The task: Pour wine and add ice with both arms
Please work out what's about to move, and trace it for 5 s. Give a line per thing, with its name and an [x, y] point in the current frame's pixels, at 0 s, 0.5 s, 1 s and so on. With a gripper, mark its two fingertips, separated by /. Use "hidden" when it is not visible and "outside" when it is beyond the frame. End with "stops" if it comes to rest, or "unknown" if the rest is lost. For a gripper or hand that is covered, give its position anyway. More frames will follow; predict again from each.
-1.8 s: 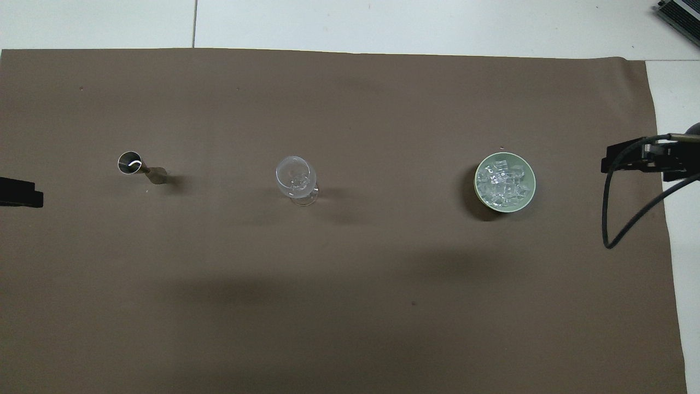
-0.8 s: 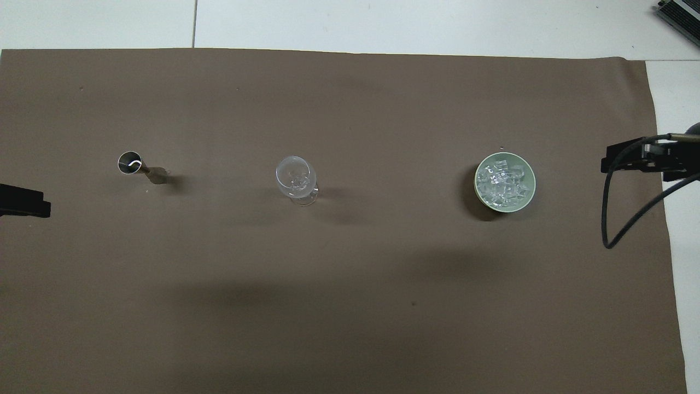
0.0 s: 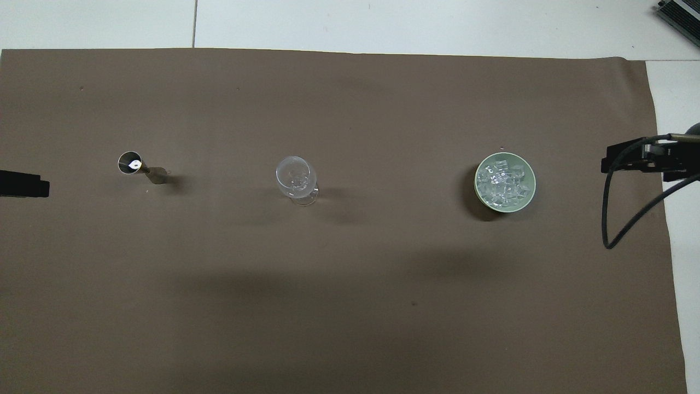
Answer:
robot's left gripper: [42, 188]/outside [38, 182]/outside [41, 181]/outside [29, 179]/outside [68, 177]/[10, 172] [61, 178]/[21, 164] [46, 181]/[30, 154] [58, 188]/[54, 150] [91, 194]/[91, 158] [125, 190]/[124, 155] [138, 184]/[136, 151]

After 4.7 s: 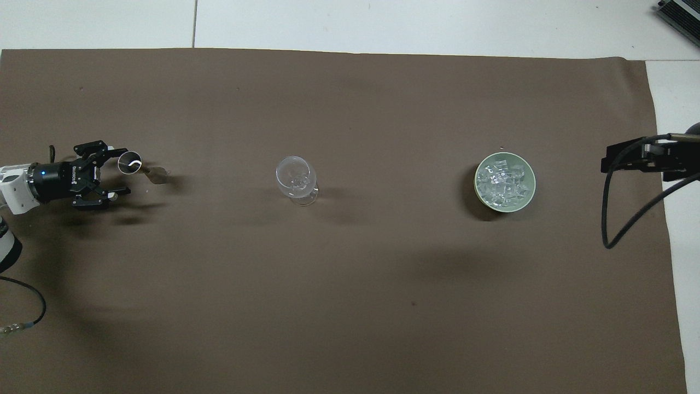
metal jigger: [142, 169] [142, 169] [142, 169] [142, 169] [143, 168] [140, 156] [157, 141] [195, 139] [223, 145] [230, 144] [234, 143]
robot's left gripper: [128, 188]/[127, 153] [140, 184]/[138, 152] [146, 179]/[144, 155] [149, 178]/[147, 159] [151, 174]/[150, 164] [152, 166]/[152, 157] [160, 146]/[160, 136] [213, 147]/[214, 136] [228, 151]/[228, 140] [243, 153]/[243, 143] [241, 151]/[241, 140]

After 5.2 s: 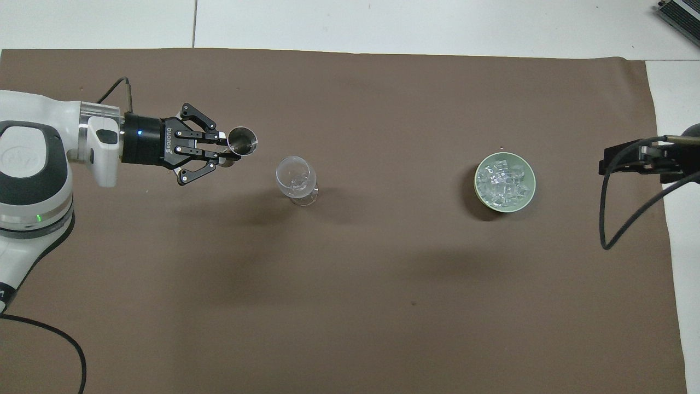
metal jigger: [237, 146] [246, 147] [259, 152] [256, 152] [262, 156] [265, 159] [271, 163] stops
robot's left gripper: [239, 154]/[239, 144] [246, 156]/[246, 145] [258, 162]/[258, 151] [251, 163]/[251, 153] [258, 169]/[258, 158] [258, 171]/[257, 160] [261, 174]/[261, 163] [259, 177]/[258, 167] [259, 181]/[257, 170] [255, 176]/[253, 166] [247, 177]/[245, 166]
robot's right gripper: [660, 176]/[602, 168] [660, 176]/[602, 168] [659, 179]/[601, 172] [657, 186]/[599, 178] stops

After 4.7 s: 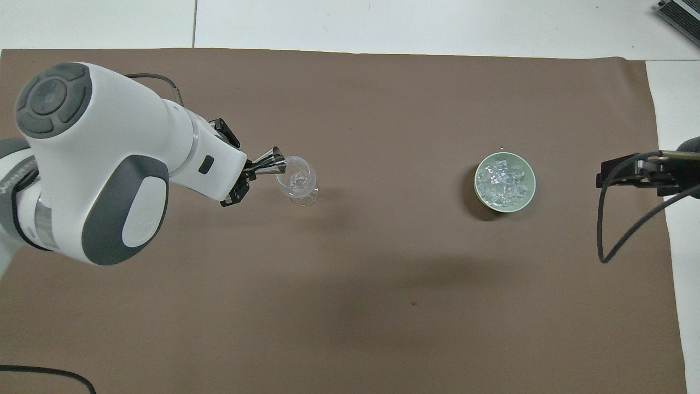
metal jigger: [266, 164] [269, 168] [269, 171] hidden hidden [211, 136] [175, 132] [133, 141] [113, 169] [103, 182] [109, 187]
robot's left gripper: [251, 176]/[249, 165] [252, 181]/[250, 170] [252, 181]/[250, 170] [259, 186]/[256, 175] [255, 178]/[253, 166] [221, 161]/[217, 151] [166, 137]/[164, 127] [139, 151]/[140, 141] [123, 180]/[124, 170] [114, 191]/[114, 182] [119, 193]/[119, 184]
robot's right gripper: [657, 189]/[600, 181] [657, 189]/[600, 181] [657, 189]/[600, 181] [661, 189]/[603, 181] [661, 188]/[604, 181] [633, 171]/[578, 166] [552, 154]/[507, 155] [536, 166]/[494, 170] [525, 175]/[487, 180] [514, 177]/[484, 181] [503, 178]/[492, 180]

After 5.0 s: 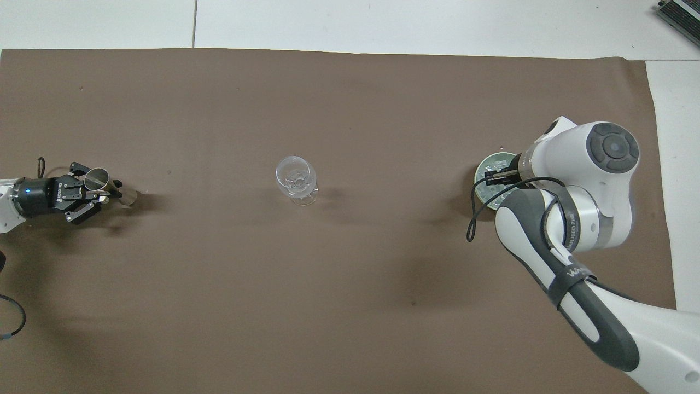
robot's left gripper: [119, 193]/[120, 184] [126, 195]/[126, 187] [125, 199]/[125, 182] [111, 201]/[110, 168] [54, 201]/[53, 162] [33, 190]/[35, 146] [54, 178]/[49, 134] [77, 182]/[44, 151] [60, 194]/outside [78, 204]/[15, 207] [66, 203]/[3, 207]
robot's right gripper: [503, 178]/[493, 180] [510, 170]/[500, 172] [491, 166]/[479, 165] [433, 156]/[422, 152] [361, 147]/[352, 138] [327, 152]/[319, 142] [283, 176]/[274, 167] [291, 183]/[282, 174] [295, 185]/[286, 176] [304, 190]/[275, 160] [306, 181]/[272, 147]

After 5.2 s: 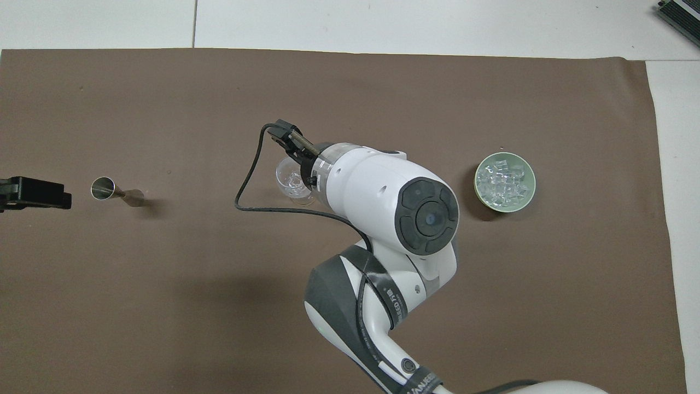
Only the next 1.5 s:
robot's left gripper: [65, 201]/[2, 205] [56, 189]/outside [51, 186]/outside [51, 187]/outside
robot's right gripper: [311, 172]/[277, 137] [352, 162]/[315, 128] [476, 153]/[430, 127] [608, 183]/[551, 168]

